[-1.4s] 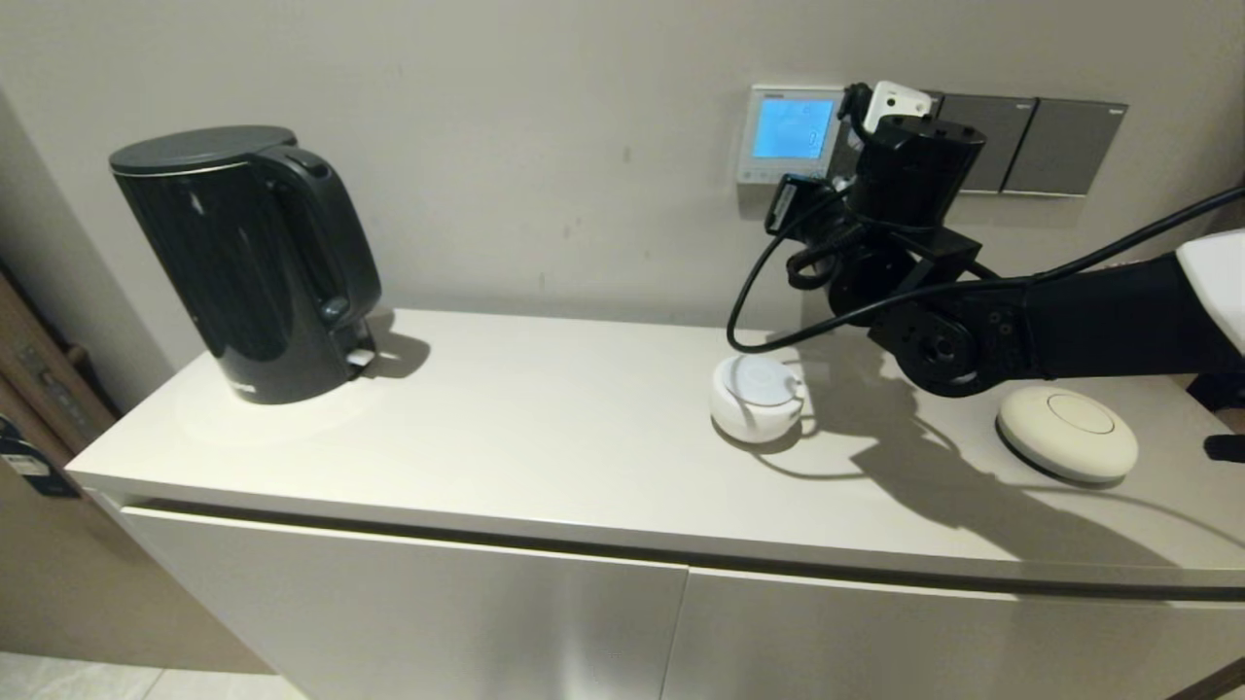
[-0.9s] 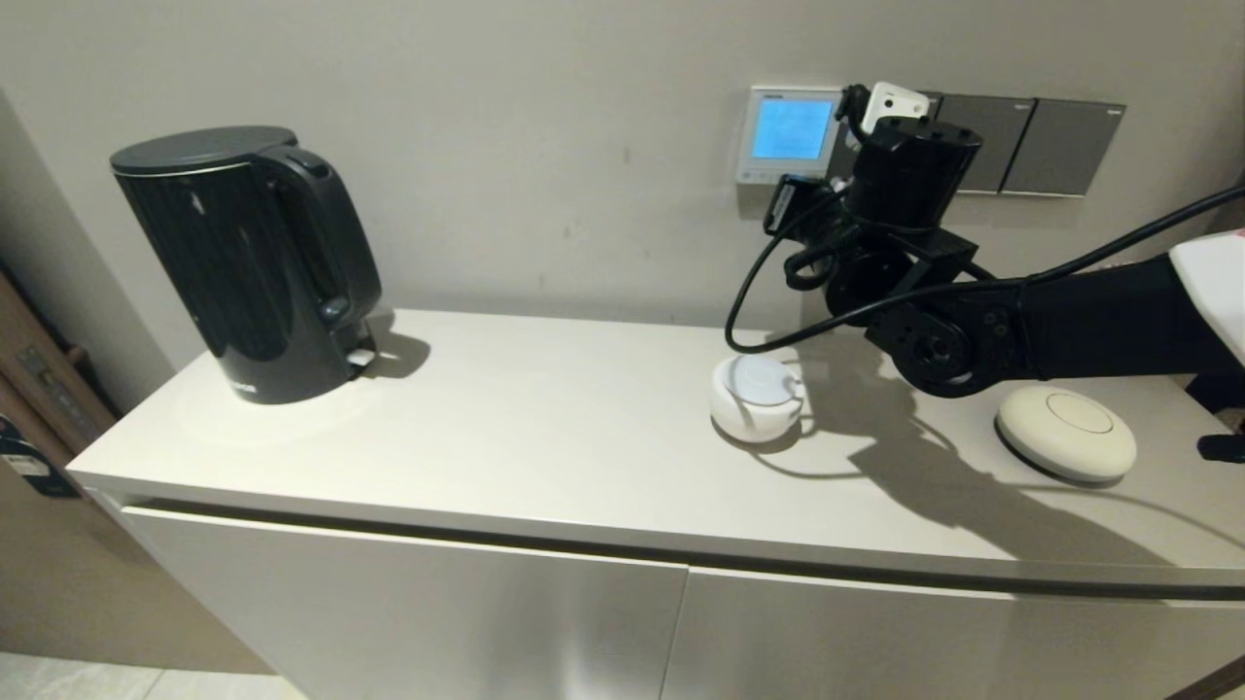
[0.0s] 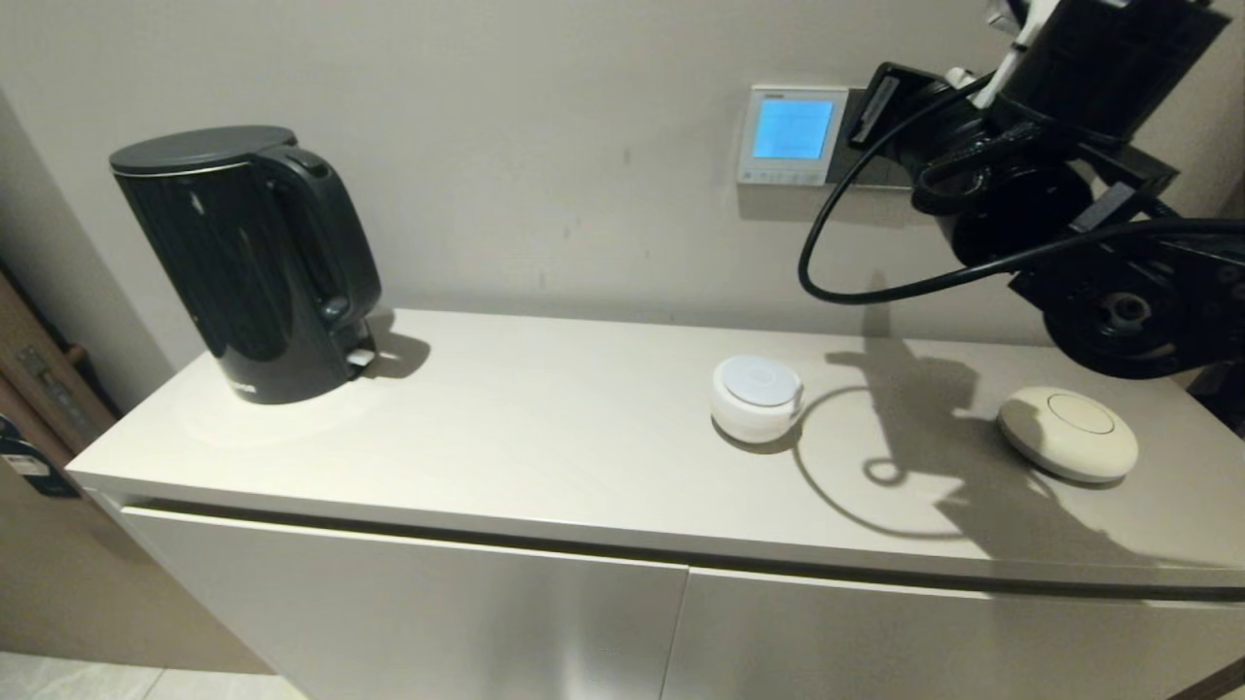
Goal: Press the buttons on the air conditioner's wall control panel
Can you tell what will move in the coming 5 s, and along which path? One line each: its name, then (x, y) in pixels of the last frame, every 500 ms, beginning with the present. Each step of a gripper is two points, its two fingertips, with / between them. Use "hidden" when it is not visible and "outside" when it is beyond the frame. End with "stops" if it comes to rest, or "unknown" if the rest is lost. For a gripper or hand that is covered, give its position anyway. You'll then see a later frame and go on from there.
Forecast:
robot's right gripper: (884, 83)/(888, 83) (1021, 98)/(1026, 98) (1090, 305)/(1095, 305) (1146, 463)/(1151, 464) (1215, 519)/(1221, 520) outside outside outside outside outside outside

